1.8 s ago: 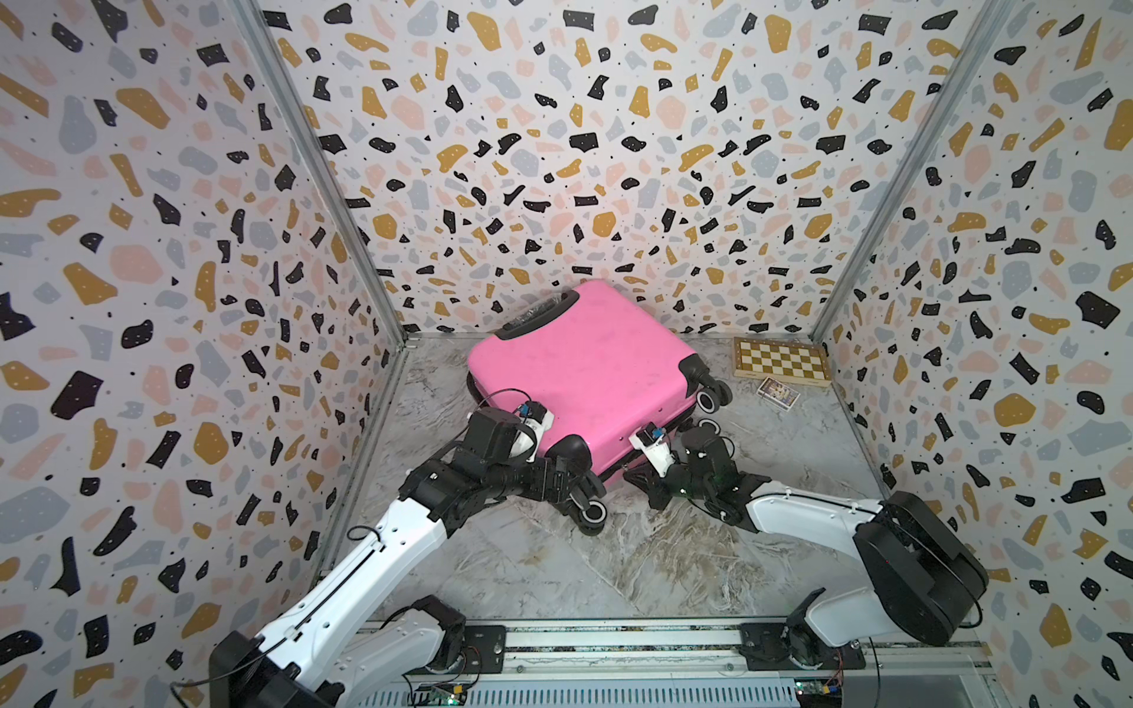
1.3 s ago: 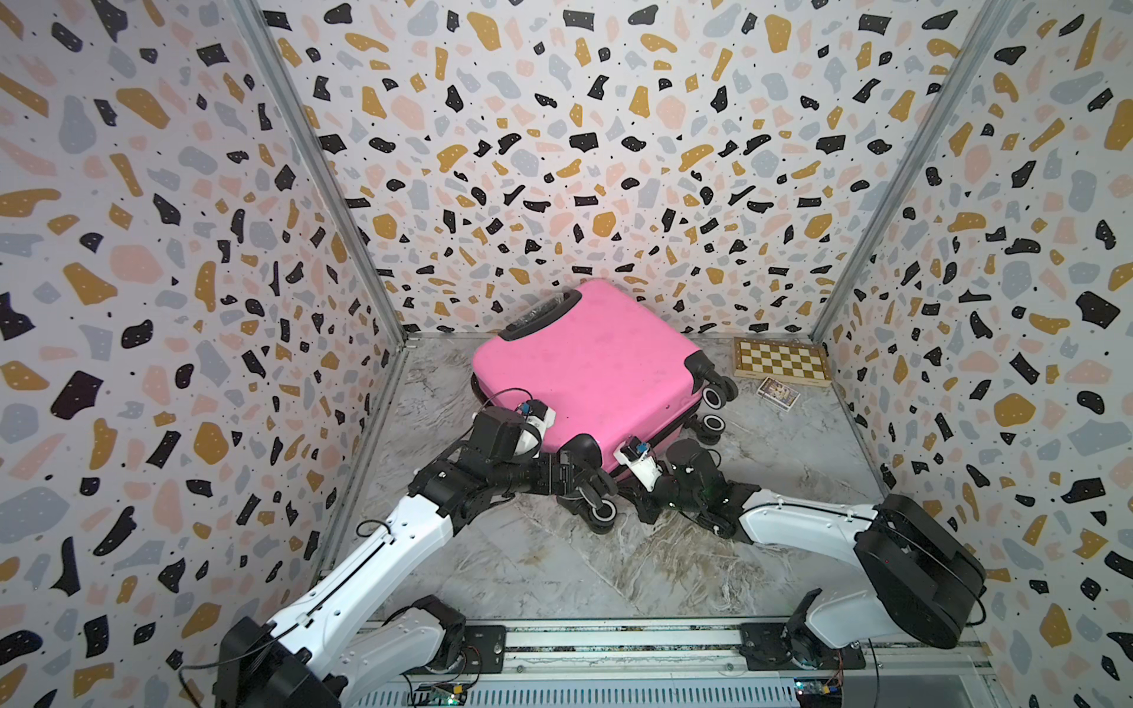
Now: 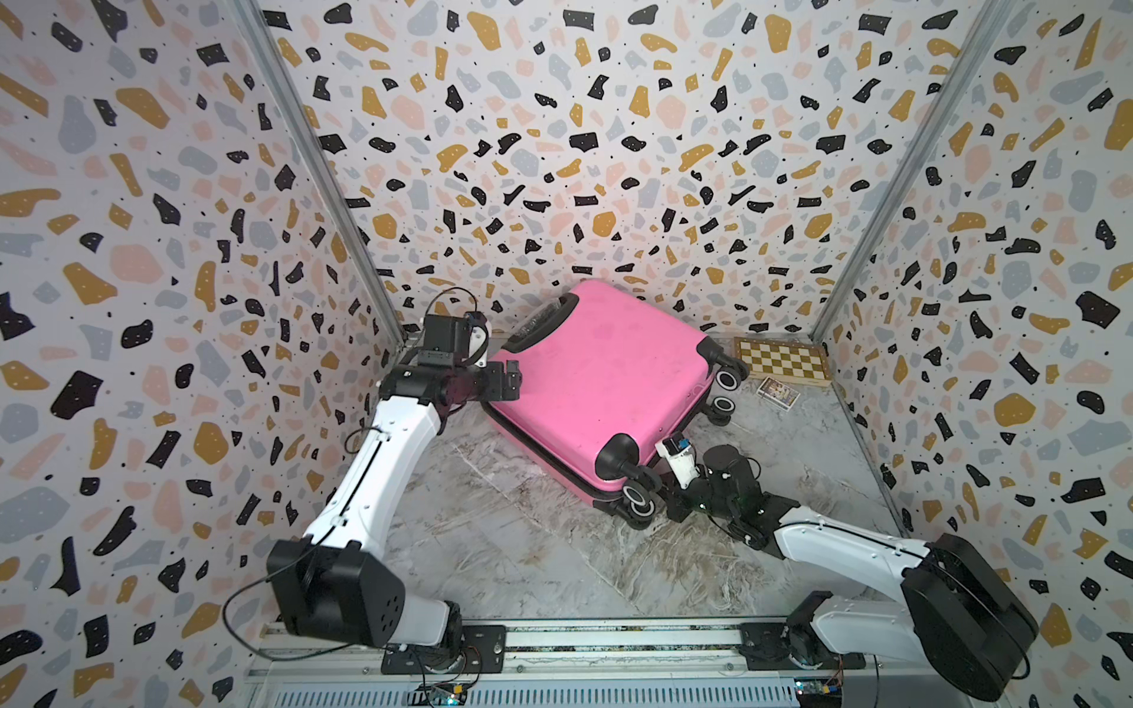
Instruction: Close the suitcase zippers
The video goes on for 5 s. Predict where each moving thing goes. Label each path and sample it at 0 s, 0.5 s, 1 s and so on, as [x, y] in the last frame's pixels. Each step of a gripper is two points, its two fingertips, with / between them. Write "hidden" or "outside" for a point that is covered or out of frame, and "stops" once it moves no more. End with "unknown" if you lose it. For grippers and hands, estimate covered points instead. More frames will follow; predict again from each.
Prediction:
pink suitcase: [602, 388] [602, 388] [602, 389] [576, 399] [563, 404] [563, 404] [564, 404] [566, 403] [568, 400] stops
robot's left gripper: [474, 379]/[520, 379] [507, 326]/[531, 326] [520, 330]/[538, 334] [484, 364]/[494, 366] [465, 376]/[499, 385] [613, 426]/[627, 472] [650, 426]/[655, 472] [660, 417]/[665, 462] [665, 412]/[671, 454] [665, 408]/[672, 446] [662, 406]/[667, 440]
robot's right gripper: [650, 481]/[651, 480] [653, 481]/[653, 481] [658, 480]/[658, 480] [668, 474]/[669, 473] [665, 468]/[666, 467] [663, 467]/[663, 467] [667, 473]/[668, 472] [670, 488]/[671, 487] [671, 494]/[671, 494] [667, 493]/[668, 493] [652, 492]/[652, 492]

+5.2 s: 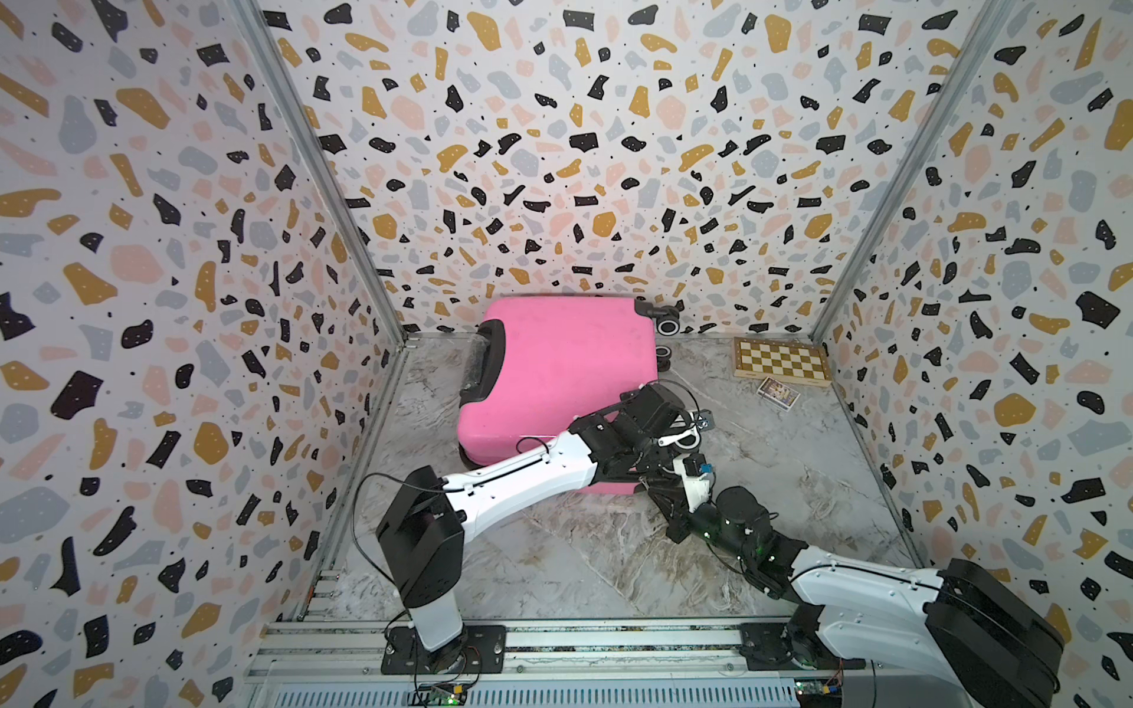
robot's left gripper: [649, 395]/[662, 442] [604, 383]/[632, 430] [457, 356]/[504, 362] [457, 369]/[485, 364] [473, 374]/[483, 371] [469, 382]/[479, 378] [470, 385]/[480, 381] [470, 387]/[480, 383] [464, 398]/[474, 392] stops
robot's right gripper: [648, 492]/[649, 492] [644, 495]/[645, 494] [647, 493]/[648, 492] [647, 493]/[648, 492] [650, 490]/[650, 490] [651, 487]/[651, 486] [645, 486]/[652, 479] [647, 481]/[655, 473] [656, 470]/[657, 469] [654, 470]/[663, 464] [663, 464]/[664, 463]

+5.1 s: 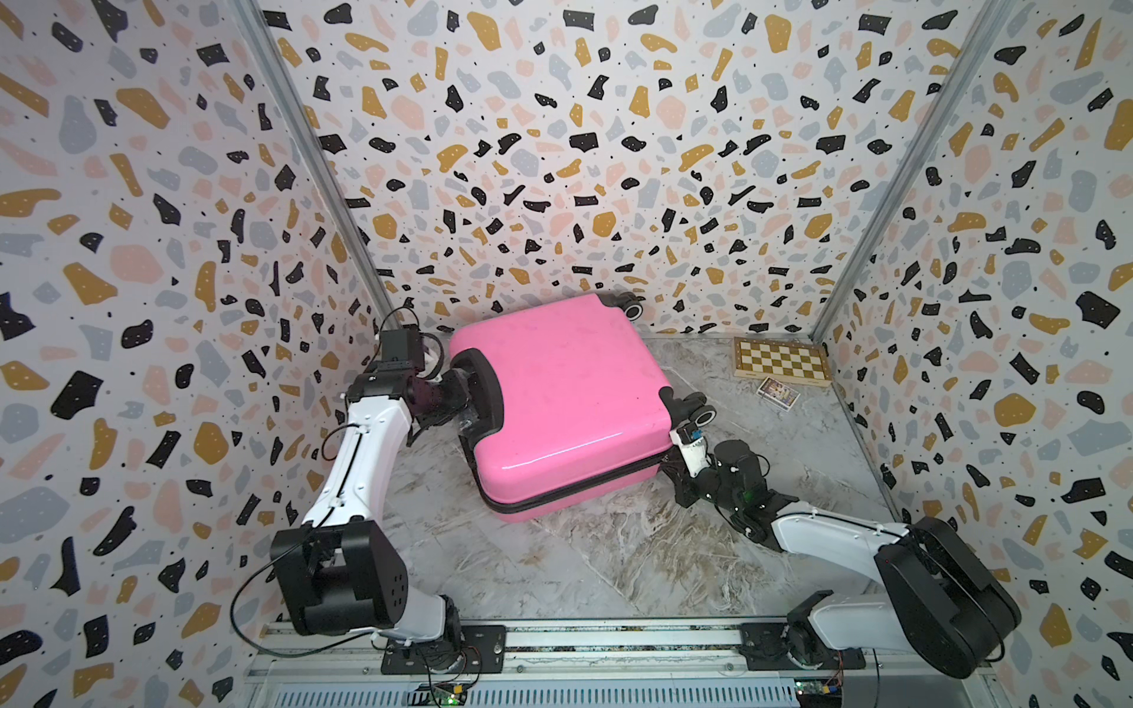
pink suitcase: [565, 402] [566, 407] [579, 411] [591, 405] [600, 395] [600, 395] [600, 395] [592, 398] [580, 400] [570, 400] [564, 397]
robot's left gripper: [465, 405]/[474, 399] [462, 408]/[471, 401] [469, 416]/[479, 408] [455, 386]/[498, 380] [518, 414]/[536, 448] [551, 426]/[554, 462] [553, 430]/[548, 462] [554, 443]/[550, 460] [542, 452]/[539, 469] [546, 448]/[546, 465] [564, 448]/[568, 465]
robot's right gripper: [663, 464]/[664, 463] [637, 486]/[638, 485] [577, 520]/[577, 518] [629, 499]/[630, 498] [666, 473]/[667, 472] [665, 474]/[666, 473] [665, 473]/[666, 472] [666, 472]/[667, 471] [650, 491]/[651, 490] [636, 510]/[636, 509] [628, 503]/[629, 502]

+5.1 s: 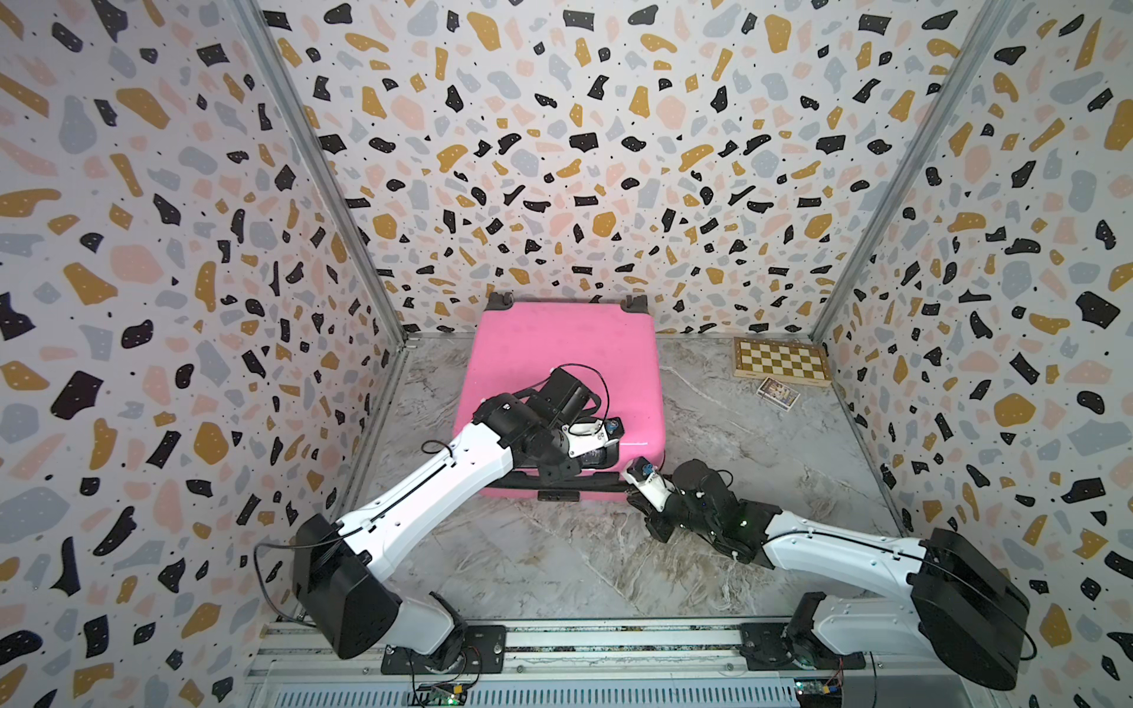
pink suitcase: [563, 396] [565, 396] [568, 398] [572, 396] [571, 395] [569, 395] [573, 395] [579, 389] [585, 381] stops
robot's left gripper: [566, 449]/[571, 465] [582, 443]/[590, 458] [617, 433]/[629, 442] [650, 407]/[661, 411] [652, 402]/[663, 405] [652, 401]/[663, 404] [641, 358]/[677, 374] [604, 370]/[632, 410] [607, 395]/[610, 446] stops
robot's right gripper: [627, 502]/[628, 501] [622, 492]/[623, 491] [620, 488]/[621, 487] [603, 508]/[604, 507] [594, 512]/[595, 511] [583, 514]/[584, 513] [600, 515]/[601, 513] [652, 487]/[653, 487] [664, 478]/[665, 477] stops

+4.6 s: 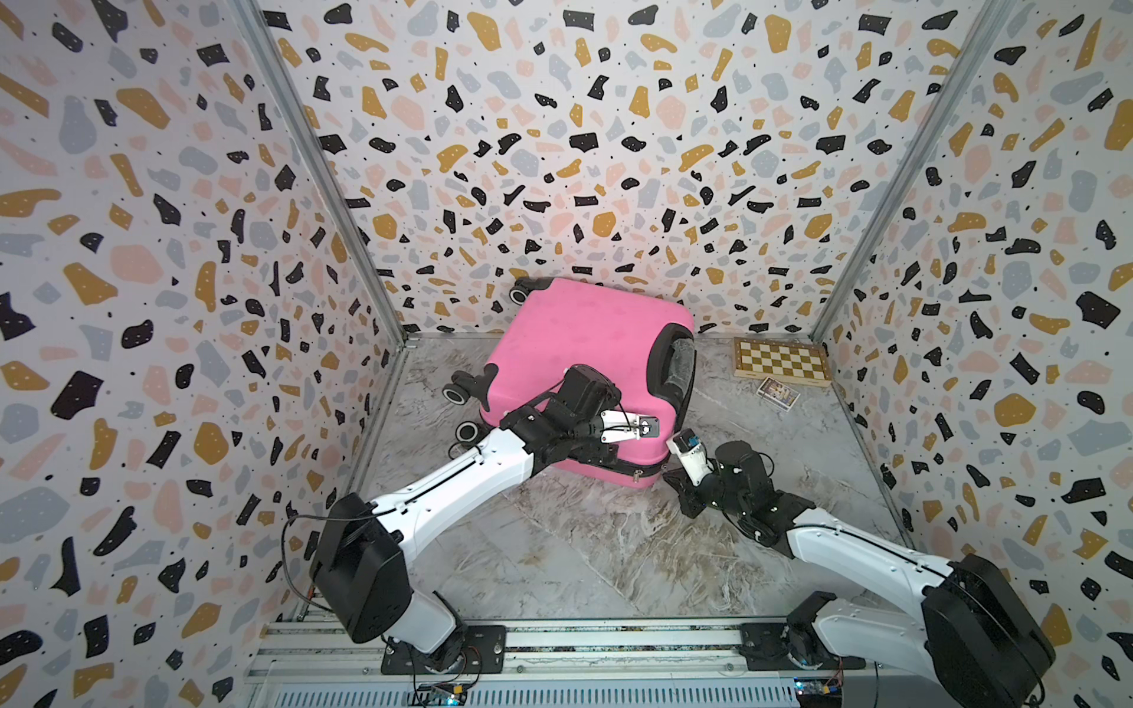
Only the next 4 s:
robot's left gripper: [612, 394]/[614, 442] [611, 395]/[613, 441] [609, 397]/[613, 439] [610, 401]/[614, 438] [605, 393]/[616, 442] [541, 369]/[586, 402] [424, 442]/[479, 435] [411, 455]/[459, 443] [423, 424]/[470, 418]
robot's right gripper: [662, 478]/[663, 477] [659, 480]/[660, 479] [656, 482]/[656, 481] [644, 485]/[644, 484] [632, 490]/[637, 483] [654, 473]/[673, 459] [735, 440]/[761, 440] [777, 433]/[803, 440] [762, 435]/[791, 440]

